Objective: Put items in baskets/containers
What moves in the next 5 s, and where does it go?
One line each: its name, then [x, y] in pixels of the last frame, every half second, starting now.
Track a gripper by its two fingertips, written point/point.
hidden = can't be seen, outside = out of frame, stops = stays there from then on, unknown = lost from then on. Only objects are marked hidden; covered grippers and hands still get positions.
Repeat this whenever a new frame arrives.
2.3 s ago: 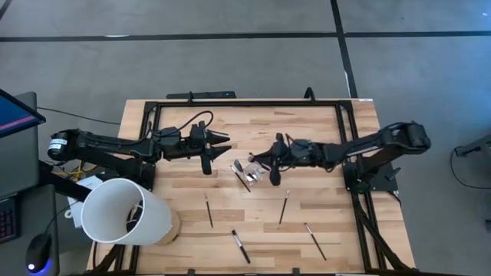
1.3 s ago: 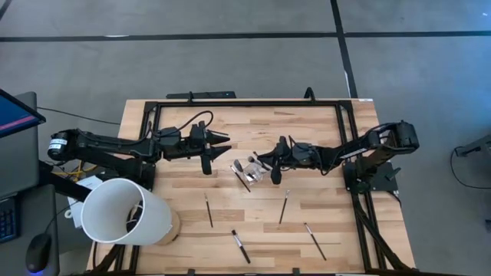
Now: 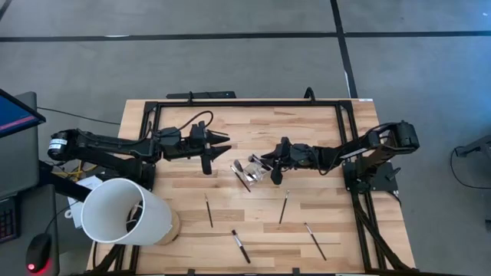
robot's left gripper: [230, 140]/[231, 146] [230, 139]/[231, 146] [225, 132]/[228, 138] [225, 133]/[228, 139] [223, 128]/[227, 134] [225, 124]/[228, 131] [228, 127]/[229, 134] [224, 130]/[225, 137] [226, 149]/[225, 157] stops
robot's right gripper: [260, 160]/[261, 158] [266, 158]/[267, 156] [273, 152]/[274, 149] [279, 158]/[280, 155] [288, 174]/[289, 172] [301, 190]/[302, 187] [306, 223]/[308, 220] [310, 236]/[314, 232] stops

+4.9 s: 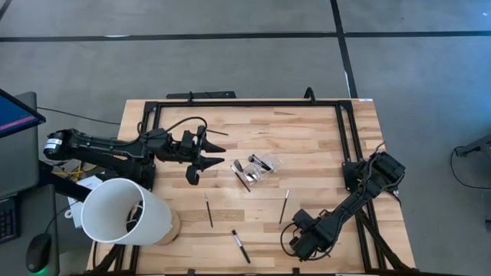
thin makeup brush: hidden hidden [291, 182] [298, 168] [300, 167] [300, 167] [300, 167] [300, 167] [300, 167] [299, 167] [294, 162]
robot's left gripper: [226, 151]/[225, 159] [226, 151]/[225, 160] [226, 152]/[225, 160] [226, 155]/[224, 163] [226, 155]/[224, 163] [226, 155]/[224, 163] [226, 147]/[225, 155] [226, 139]/[226, 147] stops
robot's right gripper: [311, 234]/[313, 233] [304, 220]/[304, 220] [292, 175]/[292, 175] [299, 150]/[299, 150] [310, 157]/[313, 155] [308, 166]/[309, 163] [311, 169]/[310, 165] [304, 166]/[303, 163] [304, 167]/[303, 164] [308, 169]/[307, 167] [313, 167]/[313, 167]

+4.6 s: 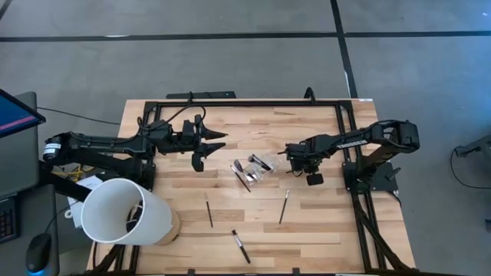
thin makeup brush: [299, 166] [293, 161] hidden [291, 155] [279, 147] [264, 151] [257, 147] [253, 146] [251, 145] stops
robot's left gripper: [225, 136]/[226, 144] [225, 136]/[226, 144] [226, 138]/[226, 146] [227, 142]/[226, 148] [245, 148]/[244, 156] [251, 153]/[249, 161] [251, 150]/[250, 157] [251, 149]/[250, 155] [250, 151]/[250, 152] stops
robot's right gripper: [308, 169]/[307, 167] [313, 167]/[313, 167] [312, 163]/[312, 163] [295, 152]/[294, 152] [283, 141]/[283, 141] [268, 146]/[268, 146] [258, 143]/[257, 143] [255, 142]/[255, 142] [254, 143]/[254, 143] [253, 153]/[254, 148] [262, 151]/[264, 144]

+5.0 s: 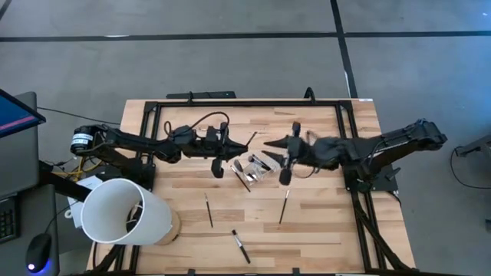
thin makeup brush: [248, 144] [247, 145] [247, 146] [247, 146] [248, 146] [254, 144] [273, 149] [277, 148] [278, 150] stops
robot's left gripper: [248, 149]/[248, 149] [247, 150]/[247, 150] [247, 151]/[247, 152] [247, 152]/[247, 152] [248, 152]/[247, 153] [247, 147]/[246, 153] [231, 144]/[230, 151] [226, 142]/[225, 149] [226, 140]/[226, 147] [226, 138]/[226, 144] [225, 131]/[226, 137]
robot's right gripper: [262, 151]/[264, 144] [250, 150]/[250, 142] [249, 143]/[250, 131] [246, 139]/[246, 135] [247, 140]/[247, 140] [252, 138]/[252, 138] [266, 145]/[266, 144] [270, 139]/[270, 139] [274, 141]/[274, 140] stops

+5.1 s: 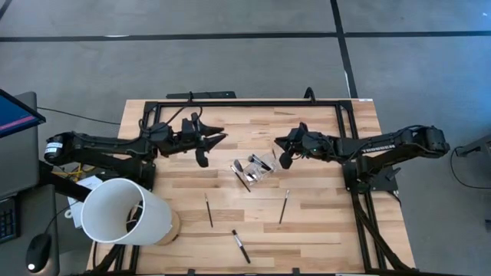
thin makeup brush: [284, 207] [284, 207] [284, 207] [284, 207] [284, 207] [284, 207] [284, 207] [284, 207] [285, 206] [292, 206] [294, 204]
robot's left gripper: [225, 129]/[226, 135] [223, 123]/[225, 129] [221, 119]/[223, 123] [220, 119]/[222, 124] [220, 119]/[222, 123] [218, 113]/[221, 118] [210, 107]/[213, 112] [207, 118]/[208, 124] stops
robot's right gripper: [274, 141]/[275, 139] [274, 140]/[275, 139] [272, 144]/[273, 142] [271, 150]/[272, 148] [276, 164]/[277, 162] [286, 182]/[287, 181] [285, 197]/[289, 194] stops

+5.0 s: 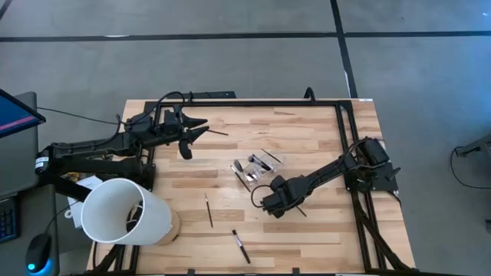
thin makeup brush: [294, 204] [288, 180] [281, 159] [276, 147] [276, 148] [278, 151] [278, 152] [275, 156] stops
robot's left gripper: [208, 121]/[209, 127] [208, 121]/[209, 127] [208, 121]/[209, 127] [208, 122]/[209, 127] [208, 121]/[209, 127] [208, 121]/[209, 126] [208, 121]/[209, 126] [208, 121]/[209, 127] [207, 117]/[209, 122] [215, 111]/[217, 116] [218, 128]/[221, 132]
robot's right gripper: [288, 197]/[288, 197] [283, 185]/[283, 185] [283, 149]/[283, 149] [272, 144]/[272, 144] [274, 142]/[274, 142] [276, 146]/[276, 145] [277, 146]/[278, 145] [275, 149]/[277, 146] [273, 143]/[275, 140] [270, 132]/[272, 129] [274, 125]/[276, 122]

